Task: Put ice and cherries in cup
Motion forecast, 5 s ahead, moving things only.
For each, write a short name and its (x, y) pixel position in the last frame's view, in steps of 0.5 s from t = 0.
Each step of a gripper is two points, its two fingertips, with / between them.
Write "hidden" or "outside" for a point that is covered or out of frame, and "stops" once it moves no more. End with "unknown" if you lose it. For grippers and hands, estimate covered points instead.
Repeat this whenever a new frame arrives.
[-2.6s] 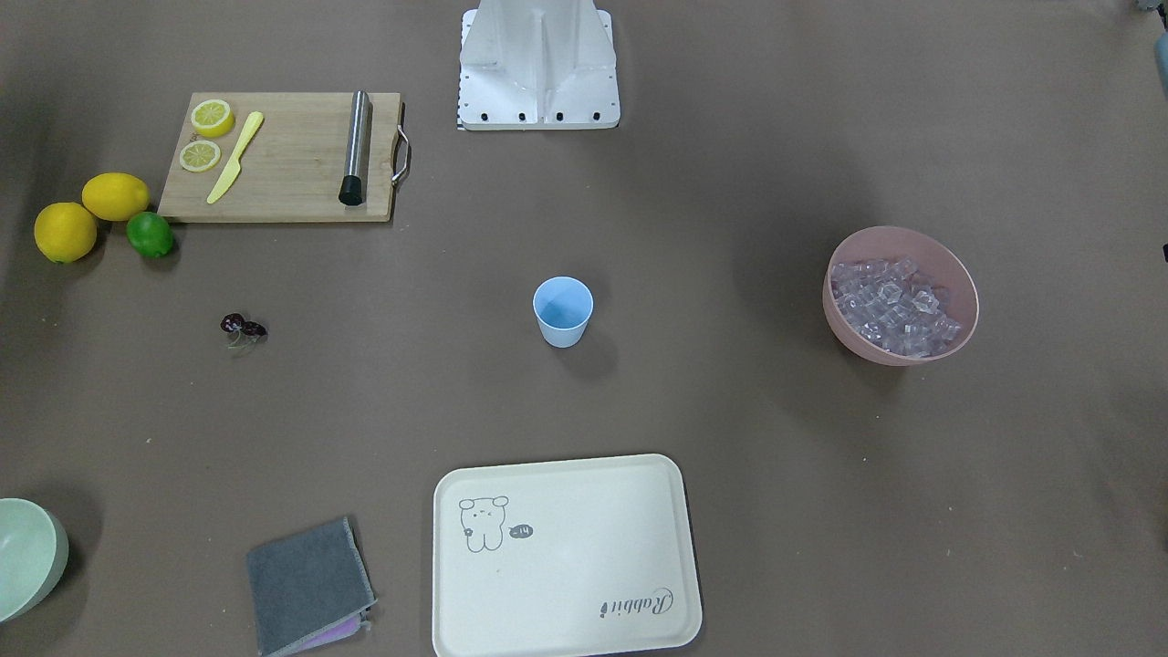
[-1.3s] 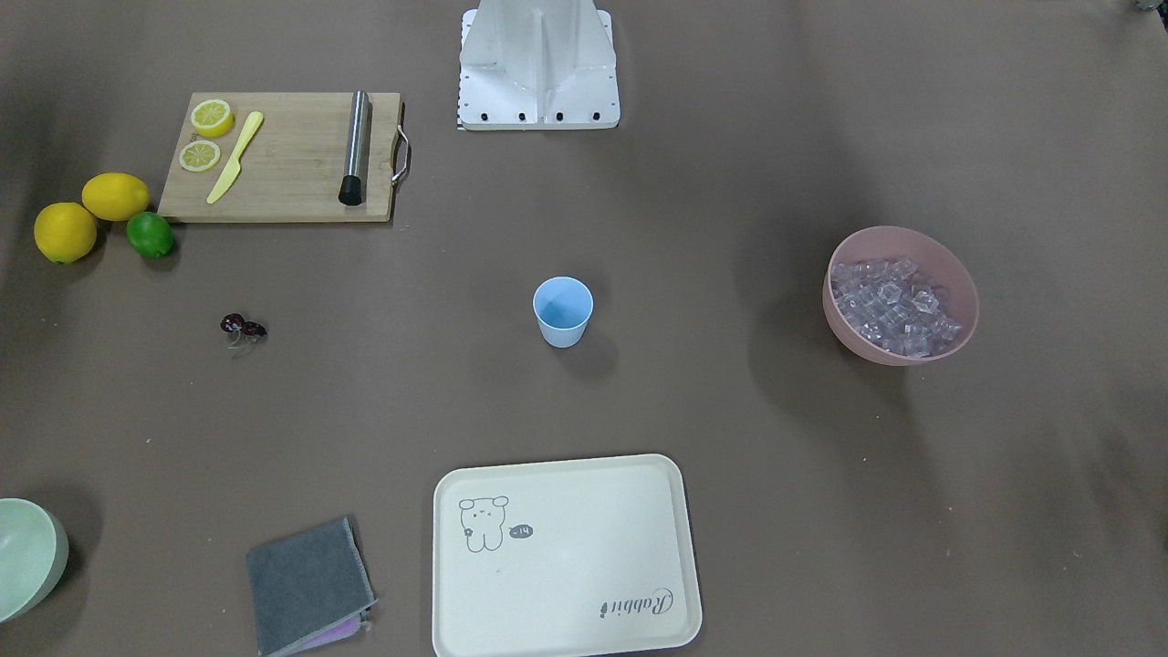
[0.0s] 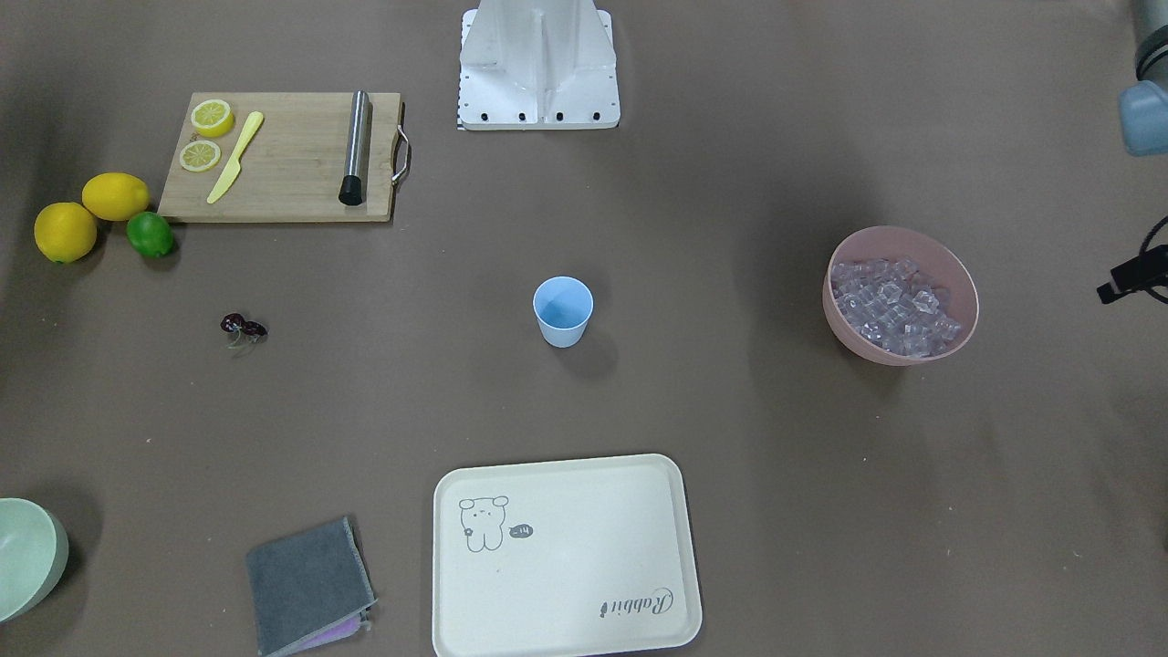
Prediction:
robot's left gripper: (1164, 289)/(1102, 296) (1033, 295)/(973, 304) (989, 295)/(932, 311) (976, 307)/(922, 325) (960, 309)/(908, 330) (951, 297)/(898, 320) (927, 291)/(875, 312) (922, 294)/(869, 313) (921, 304)/(874, 316) (929, 309)/(883, 319) (926, 309)/(883, 318)

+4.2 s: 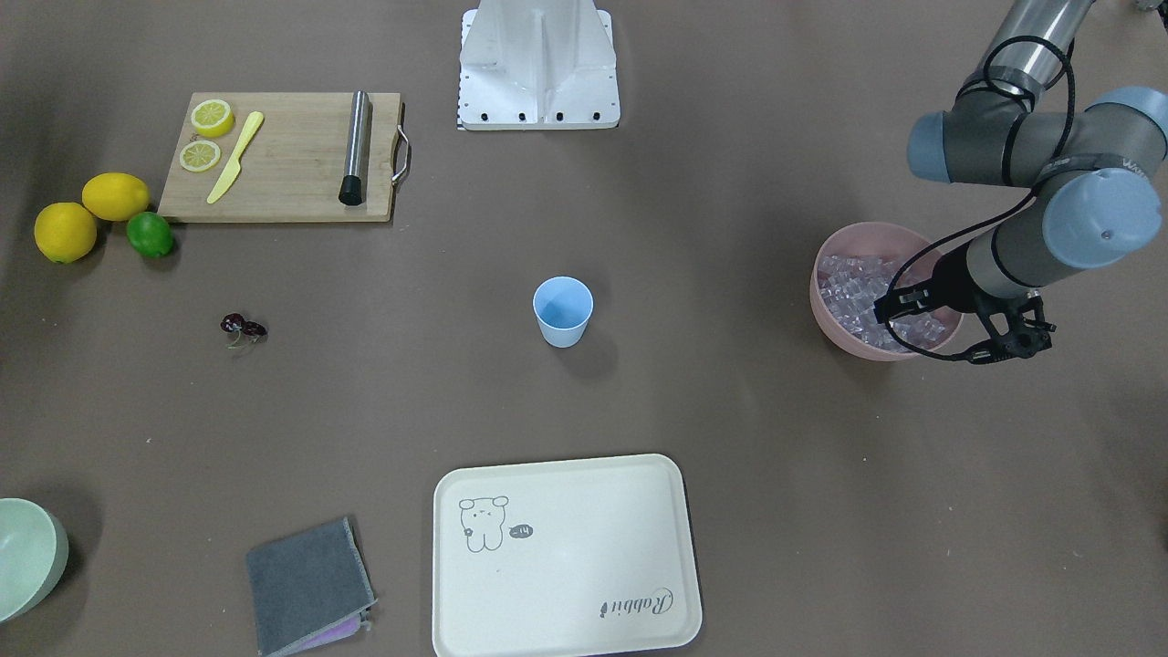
clear ice cube: (887, 301) (890, 301) (892, 301) (885, 287) (877, 273) (836, 263) (743, 270) (643, 304) (599, 308) (568, 305) (560, 307)
robot's left gripper: (924, 307)/(878, 317) (929, 309)/(883, 318) (920, 309)/(884, 317) (907, 308)/(892, 311) (901, 293)/(886, 297) (856, 282)/(841, 286) (741, 283)/(726, 289) (649, 315)/(636, 322) (604, 321)/(591, 329) (576, 310)/(563, 318) (574, 309)/(561, 318)

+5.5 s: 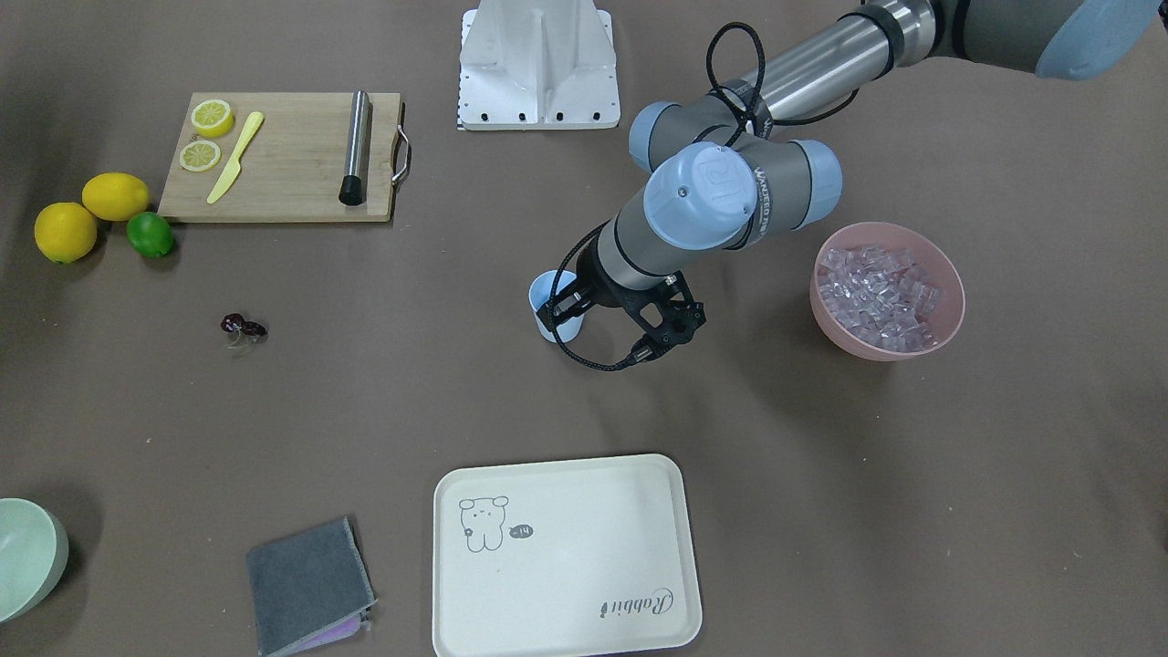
clear ice cube: (849, 266) (849, 266) hidden hidden hidden (849, 266) (849, 266) (849, 266) (845, 260) (839, 247) (842, 244)
robot's left gripper: (581, 300)/(550, 320) (613, 286)/(559, 317) (735, 292)/(678, 313) (868, 270)/(800, 280) (896, 248)/(826, 247) (905, 247)/(837, 240) (920, 265)/(856, 255) (920, 271)/(859, 261) (891, 261)/(832, 247) (887, 253)/(831, 235) (894, 252)/(848, 236)

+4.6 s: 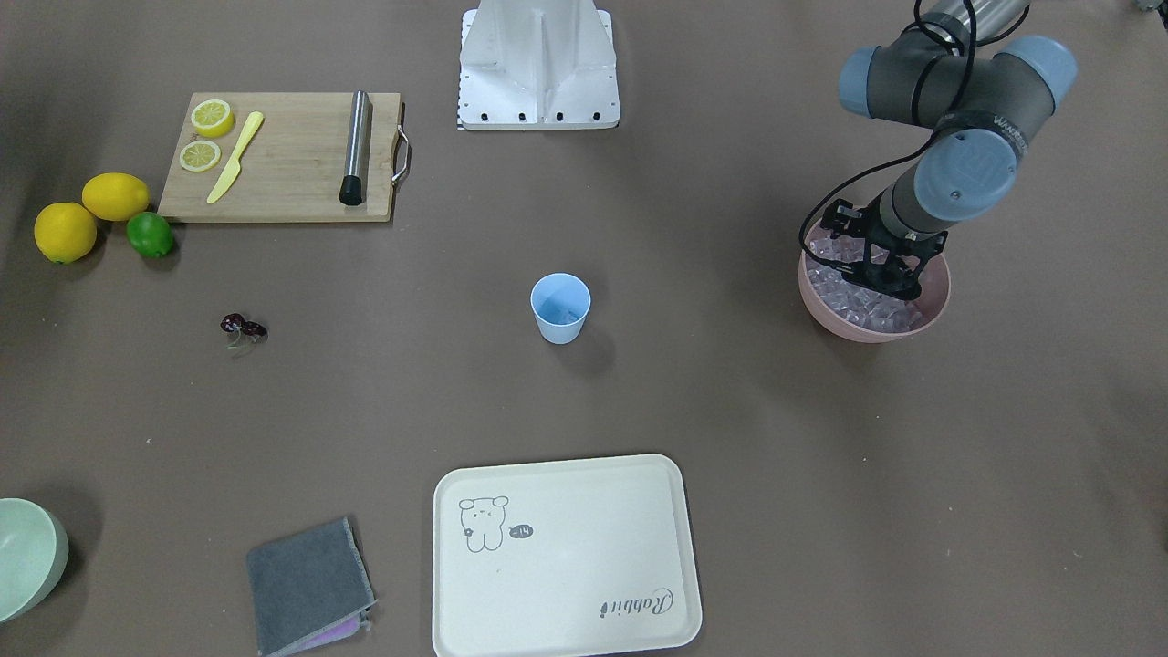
clear ice cube: (838, 245) (843, 243) (847, 243) (848, 243) (853, 246) (860, 253) (862, 260) (842, 273) (752, 287) (662, 300) (615, 302)
robot's left gripper: (890, 252)/(835, 234) (895, 252)/(849, 236) (896, 253)/(852, 238) (885, 251)/(860, 243) (883, 250)/(863, 243) (891, 256)/(869, 249) (899, 271)/(875, 264) (855, 278)/(831, 276) (758, 299)/(736, 301) (667, 295)/(647, 300) (603, 283)/(583, 289)

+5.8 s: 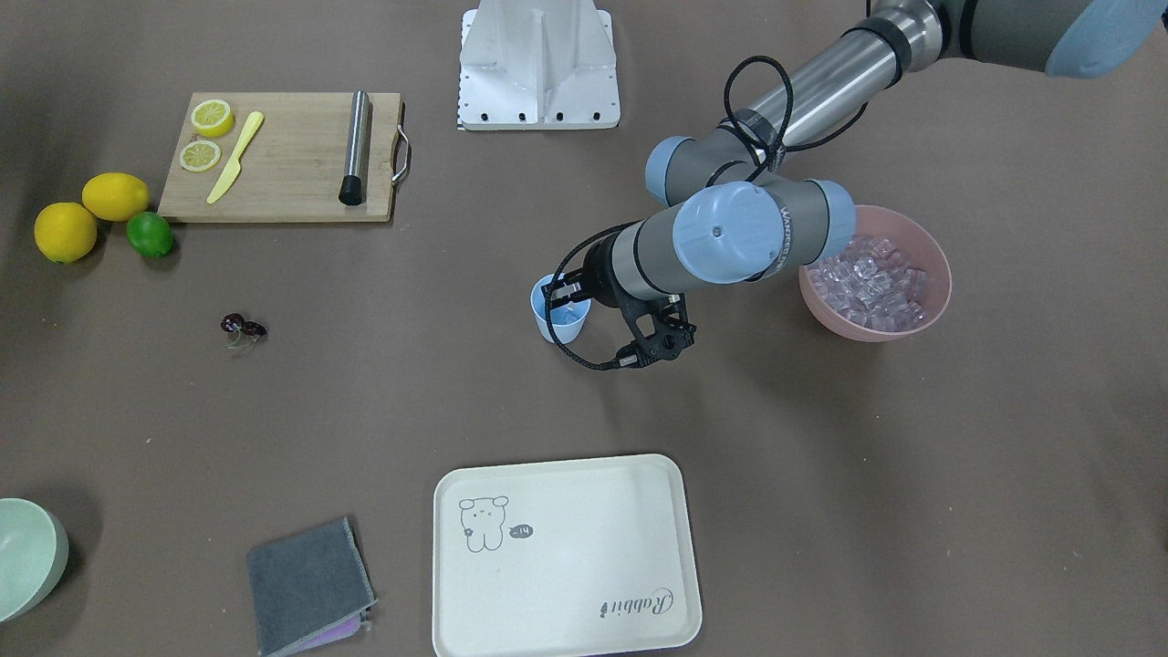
robot's left gripper: (568, 290)/(548, 297) (572, 284)/(534, 297) (593, 280)/(536, 300) (688, 313)/(634, 335) (817, 313)/(754, 328) (929, 272)/(855, 269) (949, 277)/(878, 270) (927, 294)/(860, 289) (925, 302)/(859, 298) (921, 302)/(857, 299) (913, 305)/(850, 303)

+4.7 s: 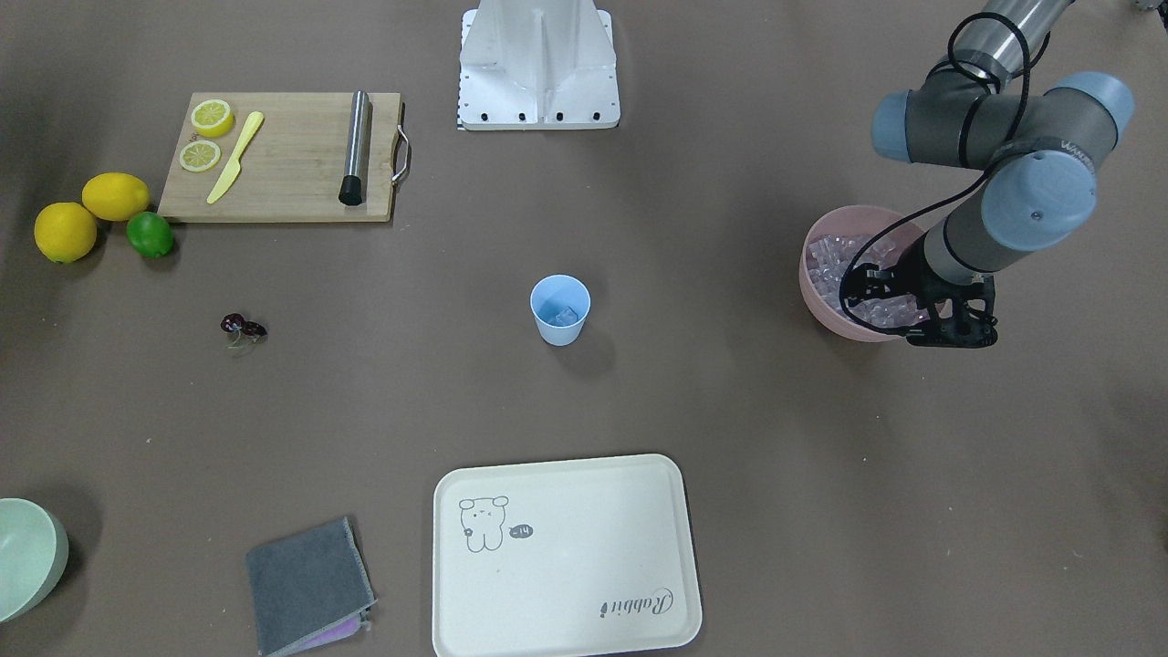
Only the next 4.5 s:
robot's left gripper: (915, 304)/(852, 301) (913, 306)/(851, 304) (912, 309)/(851, 307) (911, 310)/(849, 309) (909, 310)/(847, 309) (902, 314)/(843, 312) (885, 313)/(838, 311) (865, 308)/(840, 307) (853, 301)/(852, 301) (850, 279)/(849, 279)

